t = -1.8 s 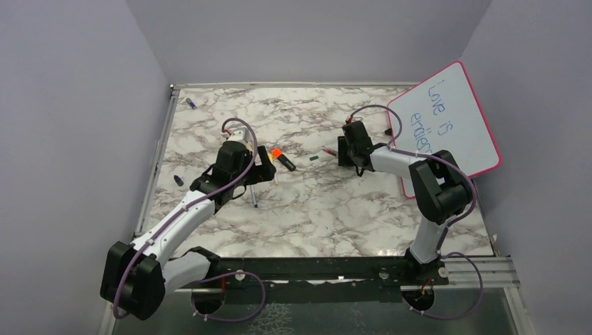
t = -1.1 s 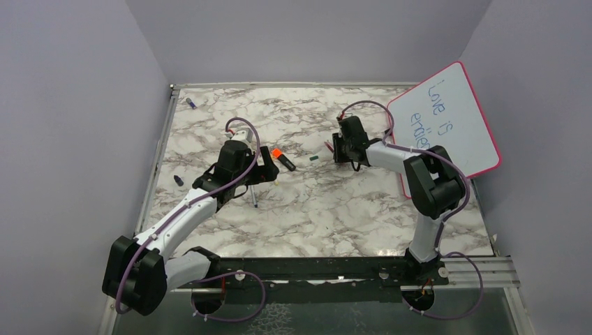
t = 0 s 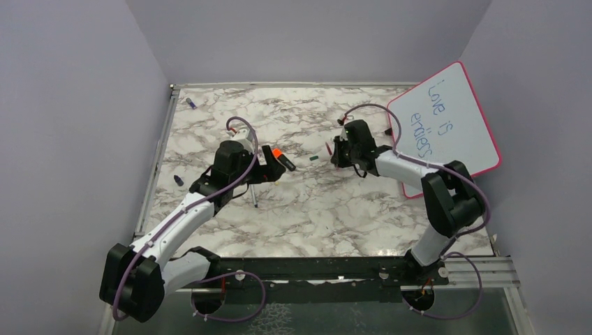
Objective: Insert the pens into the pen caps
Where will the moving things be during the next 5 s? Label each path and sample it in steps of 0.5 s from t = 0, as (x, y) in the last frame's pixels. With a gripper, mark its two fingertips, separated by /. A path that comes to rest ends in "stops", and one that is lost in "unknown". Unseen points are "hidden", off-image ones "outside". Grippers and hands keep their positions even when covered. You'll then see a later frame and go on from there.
red pen: (332, 155) (316, 156) (308, 158) (308, 158) (310, 167) (310, 174) (310, 176) (310, 177) (310, 177) (306, 173) (294, 162)
robot's left gripper: (264, 170)/(285, 168) (282, 160)/(297, 157) (303, 157)/(310, 156) (311, 153)/(312, 153) (315, 161)/(315, 161) (316, 172)/(316, 172) (317, 174)/(317, 174) (316, 172)/(318, 174) (318, 177)/(321, 180) (323, 179)/(323, 179) (315, 171)/(316, 171)
robot's right gripper: (333, 160)/(334, 160) (318, 163)/(319, 163) (311, 165)/(311, 165) (309, 166)/(310, 166) (311, 167)/(314, 166) (313, 154)/(318, 152) (310, 160)/(311, 158) (309, 163)/(309, 163) (310, 159)/(310, 159) (310, 158)/(310, 158) (311, 159)/(315, 156)

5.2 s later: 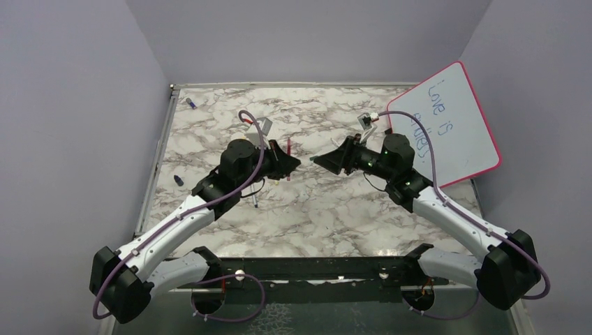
red pen: (289, 158) (277, 157) (279, 159) (279, 160) (278, 160) (277, 161) (277, 162) (277, 162) (276, 163) (276, 164) (283, 167)
robot's left gripper: (299, 161)/(300, 161) (288, 162)/(289, 162) (289, 165)/(289, 165) (288, 166)/(289, 166) (286, 165)/(287, 165) (284, 166)/(285, 167) (284, 167)/(284, 167) (284, 167)/(284, 167) (283, 169)/(284, 169) (283, 169)/(284, 169) (287, 173)/(288, 173)
robot's right gripper: (315, 159)/(322, 156) (316, 158)/(328, 160) (312, 145)/(326, 146) (312, 146)/(325, 146) (318, 153)/(330, 151) (326, 160)/(334, 159) (321, 154)/(327, 152) (324, 157)/(326, 156) (326, 188)/(330, 187) (324, 184)/(329, 184) (331, 186)/(332, 186)

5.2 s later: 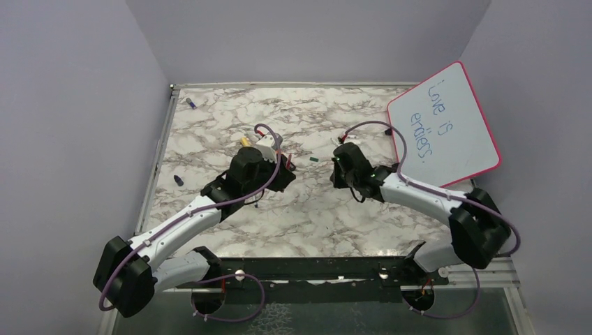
red pen: (287, 169) (303, 177) (314, 180) (314, 178) (314, 177) (314, 177) (314, 176) (312, 174) (311, 173) (309, 178) (309, 179)
clear pen cap: hidden hidden hidden (323, 146) (323, 147) (321, 148) (319, 150) (317, 150) (316, 150) (316, 157) (315, 159)
robot's left gripper: (295, 176)/(295, 176) (314, 181)/(315, 182) (324, 187)/(325, 187) (326, 183)/(327, 184) (326, 183)/(326, 183) (326, 182)/(326, 182) (325, 179)/(325, 179) (323, 178)/(324, 178) (322, 179)/(323, 180) (321, 186)/(321, 187) (320, 186)/(320, 187)
robot's right gripper: (334, 177)/(334, 177) (333, 138)/(334, 138) (328, 136)/(329, 136) (324, 145)/(324, 145) (324, 146)/(324, 146) (322, 148)/(323, 148) (320, 150)/(320, 150) (318, 152)/(318, 151) (315, 159)/(323, 155) (314, 147)/(319, 144) (313, 151)/(314, 150)

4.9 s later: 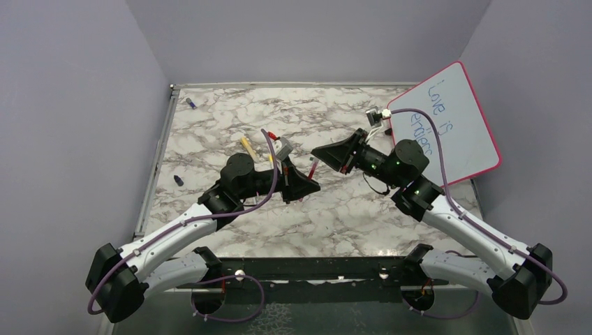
red pen: (309, 180) (307, 179) (306, 173) (306, 169) (307, 170) (298, 180) (289, 194) (289, 199) stops
clear pen cap: (315, 159) (314, 158) (314, 153) (315, 150) (313, 150) (303, 162) (292, 178) (292, 187) stops
robot's left gripper: (320, 186)/(321, 186) (317, 183)/(317, 183) (314, 176)/(315, 177) (313, 174)/(313, 174) (316, 175)/(316, 175) (309, 185)/(309, 186) (293, 198)/(294, 198) (290, 201)/(292, 200) (289, 199)/(294, 198) (282, 178)/(298, 178) (275, 177)/(298, 176)
robot's right gripper: (313, 150)/(314, 149) (311, 151)/(312, 150) (311, 146)/(312, 145) (309, 144)/(310, 144) (311, 142)/(312, 142) (300, 147)/(311, 148) (314, 149)/(328, 151) (316, 156)/(331, 158) (318, 162)/(334, 163) (330, 151)/(348, 152) (333, 143)/(348, 142)

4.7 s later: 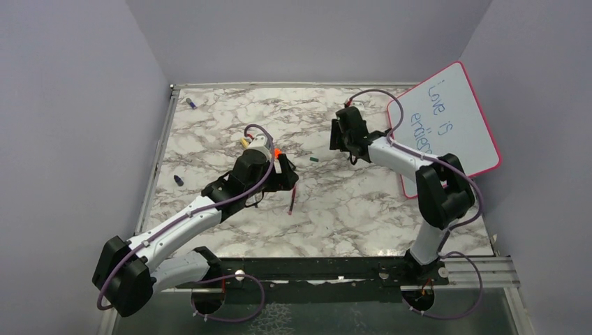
white pen with green tip: (340, 149) (340, 149) (340, 144) (339, 138) (339, 133) (339, 129) (337, 133) (338, 139) (339, 146) (337, 149) (322, 146)
robot's left gripper: (277, 177)/(298, 176) (278, 178)/(300, 178) (281, 182)/(303, 182) (287, 181)/(308, 181) (314, 155)/(330, 159) (328, 135)/(336, 137) (341, 140)/(345, 142) (345, 146)/(345, 146) (344, 159)/(344, 159) (342, 160)/(344, 164) (346, 159)/(347, 159)
robot's right gripper: (334, 143)/(351, 143) (334, 146)/(346, 144) (337, 145)/(339, 145) (342, 149)/(342, 149) (339, 121)/(339, 121) (340, 121)/(340, 121) (338, 127)/(338, 127) (337, 128)/(338, 128) (332, 131)/(335, 128) (331, 136)/(331, 135) (329, 137)/(330, 136)

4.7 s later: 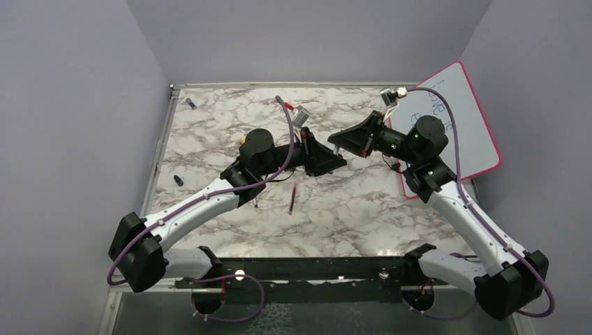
white pen with green tip: (338, 147) (311, 145) (285, 143) (281, 145) (279, 144) (278, 144) (278, 144) (277, 145) (277, 146) (277, 146) (285, 150)
green pen cap: hidden hidden (314, 159) (314, 159) (314, 159) (314, 163) (314, 169) (316, 174) stops
robot's left gripper: (344, 158)/(347, 161) (343, 157)/(343, 157) (295, 147)/(296, 147) (288, 152)/(289, 152) (284, 150)/(285, 150) (282, 149)/(283, 149) (284, 150)/(285, 150) (283, 151)/(284, 151) (283, 152)/(284, 152) (282, 152)/(283, 152) (290, 153)/(291, 153)
robot's right gripper: (330, 137)/(330, 136) (328, 139)/(331, 135) (326, 138)/(337, 138) (317, 150)/(332, 152) (316, 151)/(331, 150) (315, 156)/(331, 153) (313, 165)/(331, 160) (312, 173)/(328, 167) (316, 173)/(324, 170) (316, 171)/(318, 170) (323, 169)/(325, 169)

